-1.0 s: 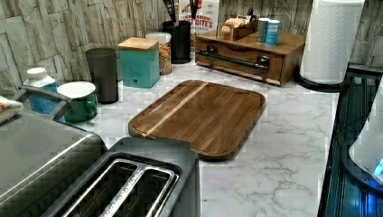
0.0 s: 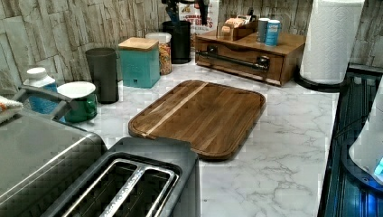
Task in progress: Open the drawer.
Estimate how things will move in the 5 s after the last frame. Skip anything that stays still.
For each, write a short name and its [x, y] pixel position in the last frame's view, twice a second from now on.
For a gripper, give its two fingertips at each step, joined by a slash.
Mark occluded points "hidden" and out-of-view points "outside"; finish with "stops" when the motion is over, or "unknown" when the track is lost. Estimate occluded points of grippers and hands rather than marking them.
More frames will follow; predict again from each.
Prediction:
black robot gripper: [177, 26]/[204, 25] [187, 27]/[210, 24] [198, 25]/[217, 17] [203, 30]/[219, 19] [206, 44]/[221, 33] [219, 50]/[233, 39] [227, 53]/[242, 42] [222, 54]/[238, 43] [215, 58]/[234, 48] [217, 65]/[234, 55] [222, 76]/[238, 64]

